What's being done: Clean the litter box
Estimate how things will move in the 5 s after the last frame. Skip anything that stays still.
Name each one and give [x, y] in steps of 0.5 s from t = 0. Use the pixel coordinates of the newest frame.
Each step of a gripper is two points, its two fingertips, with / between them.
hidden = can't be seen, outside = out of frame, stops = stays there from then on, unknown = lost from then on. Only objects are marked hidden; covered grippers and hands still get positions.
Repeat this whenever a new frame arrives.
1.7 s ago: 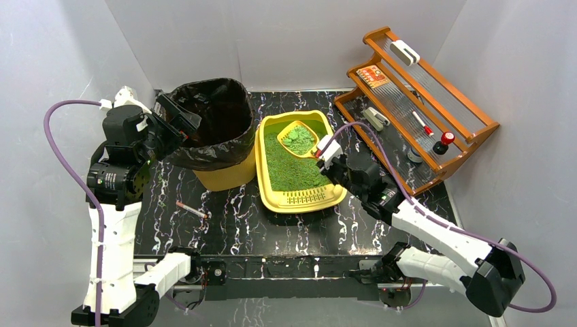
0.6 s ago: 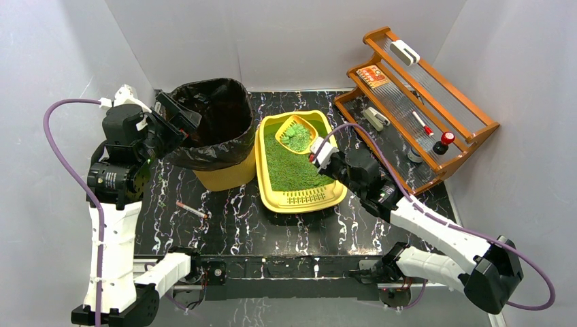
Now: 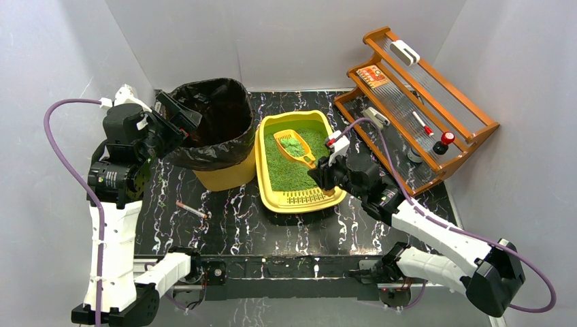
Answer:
yellow slotted litter scoop: [301, 154] [305, 145] [309, 141] [308, 148] [304, 158] [302, 167] [301, 164] [301, 158] [303, 146] [307, 136] [311, 136]
green litter clump: [292, 145] [297, 135] [300, 132] [298, 145] [295, 157] [291, 164] [289, 159] [290, 150] [293, 137] [301, 126] [302, 133]
robot's right gripper: [309, 170]/[314, 167] [316, 164]/[321, 159] [328, 148]/[331, 143] [328, 153]/[330, 147] [322, 166]/[324, 159] [316, 176]/[319, 171] [312, 175]/[316, 170] [311, 173]/[315, 169] [315, 156]/[319, 152] [327, 145]/[330, 139] [334, 143]/[337, 137]

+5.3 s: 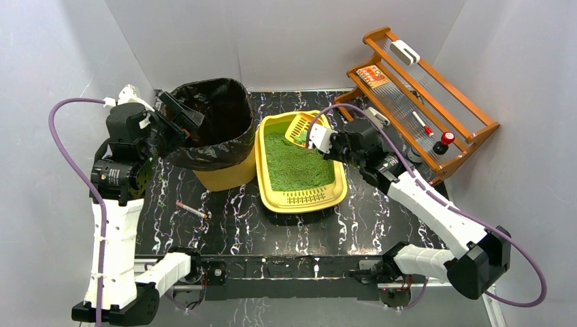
yellow slotted litter scoop: [313, 136] [304, 155] [305, 163] [306, 155] [307, 144] [308, 141] [308, 137] [310, 135] [313, 134] [308, 122] [286, 101]
green litter clump: [303, 137] [292, 154] [294, 156] [298, 144] [302, 131] [300, 134] [299, 136] [299, 138] [302, 136] [296, 126] [275, 108]
robot's right gripper: [332, 144]/[335, 138] [317, 166]/[321, 161] [316, 172]/[320, 169] [317, 168]/[321, 164] [324, 152]/[328, 147] [330, 145]/[333, 139] [330, 145]/[333, 139] [328, 152]/[332, 146] [331, 147]/[334, 140] [326, 125]/[329, 118] [302, 104]/[304, 96]

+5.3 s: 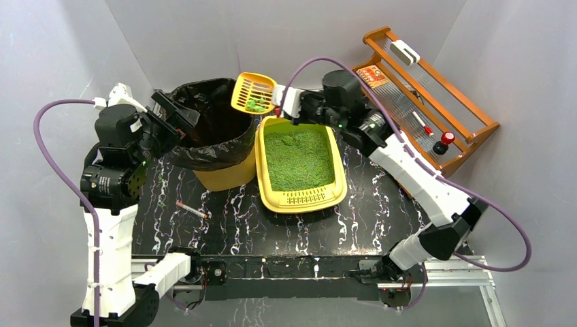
yellow slotted litter scoop: [264, 97] [238, 98] [233, 103] [229, 97] [227, 92] [239, 101] [255, 117] [257, 125] [259, 134] [273, 146] [298, 154]
green litter clump: [255, 105] [227, 108] [226, 114] [214, 113] hidden hidden hidden hidden hidden hidden hidden
robot's left gripper: [177, 132]/[198, 113] [166, 126]/[187, 106] [159, 126]/[180, 105] [160, 129]/[181, 108] [161, 130]/[182, 109] [164, 131]/[185, 110] [179, 132]/[199, 115] [207, 127]/[220, 116] [214, 130]/[226, 120] [215, 134]/[229, 123] [205, 134]/[222, 120]
robot's right gripper: [289, 105]/[291, 98] [259, 100]/[258, 93] [251, 100]/[247, 96] [248, 94]/[244, 90] [247, 91]/[242, 88] [257, 85]/[256, 78] [270, 115]/[272, 107] [280, 150]/[283, 143] [280, 153]/[283, 146] [283, 154]/[287, 147] [304, 165]/[308, 159]

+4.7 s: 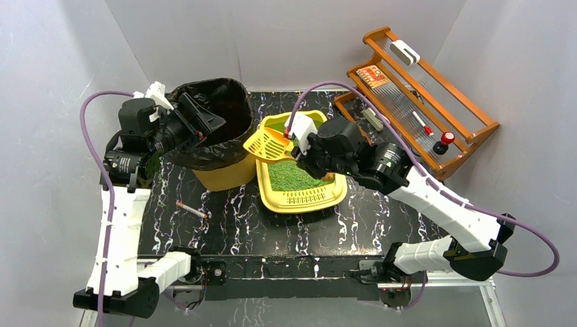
yellow slotted litter scoop: [279, 151] [308, 155] [305, 160] [301, 158] [297, 157] [296, 156] [302, 160] [304, 146] [304, 137] [306, 144] [316, 156]
green litter clump: hidden [288, 140] [288, 140] [288, 140] hidden hidden hidden [295, 121] [297, 129] [300, 140] hidden
robot's left gripper: [208, 134]/[224, 120] [199, 134]/[217, 121] [189, 135]/[210, 121] [186, 133]/[207, 119] stops
robot's right gripper: [298, 164]/[302, 158] [320, 163]/[325, 158] [315, 165]/[319, 160] [310, 163]/[314, 159] [307, 162]/[311, 158] [305, 161]/[309, 158] [313, 166]/[318, 162] [315, 155]/[319, 150] [319, 149]/[323, 144] [328, 157]/[330, 151] [340, 156]/[340, 150]

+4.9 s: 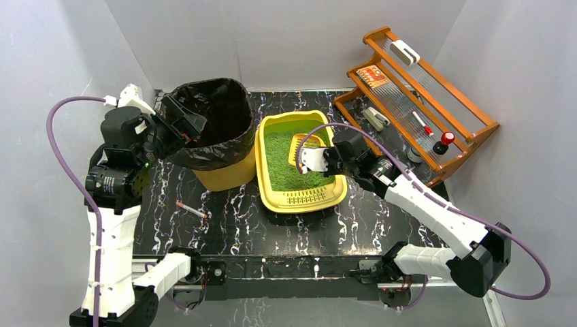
yellow slotted litter scoop: [314, 155] [322, 157] [305, 155] [303, 147] [305, 137] [304, 117] [286, 108] [254, 102] [238, 94] [232, 96] [229, 99]
green litter clump: hidden hidden [297, 159] [295, 150] [299, 142] [295, 120] [279, 113] [246, 109] [231, 100] [228, 103] hidden
robot's left gripper: [183, 134]/[205, 118] [183, 134]/[206, 118] [183, 134]/[206, 118] [180, 136]/[203, 118] [182, 137]/[205, 120] [184, 138]/[207, 121] [183, 138]/[205, 122] [177, 139]/[201, 121] [164, 134]/[187, 115] [164, 137]/[187, 118] [165, 138]/[188, 121]
robot's right gripper: [336, 157]/[336, 150] [343, 158]/[342, 152] [323, 162]/[325, 156] [321, 159]/[324, 153] [329, 149]/[332, 142] [325, 129]/[328, 122] [305, 117]/[307, 110] [271, 104]/[272, 97] [258, 90]/[256, 84] [251, 93]/[247, 89] [249, 92]/[245, 89]

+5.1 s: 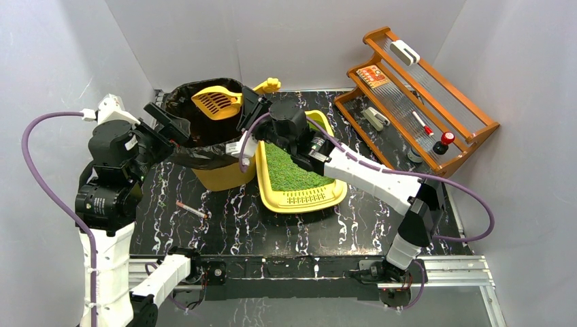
yellow slotted litter scoop: [228, 99] [240, 91] [272, 102] [307, 133] [333, 145] [353, 149] [357, 148] [358, 145] [362, 144] stops
yellow litter box with green litter: [300, 162] [300, 162] [300, 162] [300, 162] [300, 162] [300, 162] [300, 162] [302, 162] [314, 166] [316, 178] [310, 190]
robot's left gripper: [165, 138]/[188, 120] [176, 135]/[196, 121] [187, 115]/[203, 104] [221, 94]/[238, 87] [270, 110]/[279, 109] [266, 133]/[274, 133] [261, 141]/[271, 141] [266, 146]/[271, 147] [287, 143]/[290, 145] [293, 150]/[295, 152] [296, 152]/[298, 154]
robot's right gripper: [249, 92]/[244, 89] [263, 91]/[261, 85] [299, 113]/[302, 106] [327, 153]/[332, 147] [355, 167]/[362, 164] [363, 172]/[370, 169] [364, 169]/[371, 167] [365, 168]/[372, 166] [368, 167]/[376, 165] stops

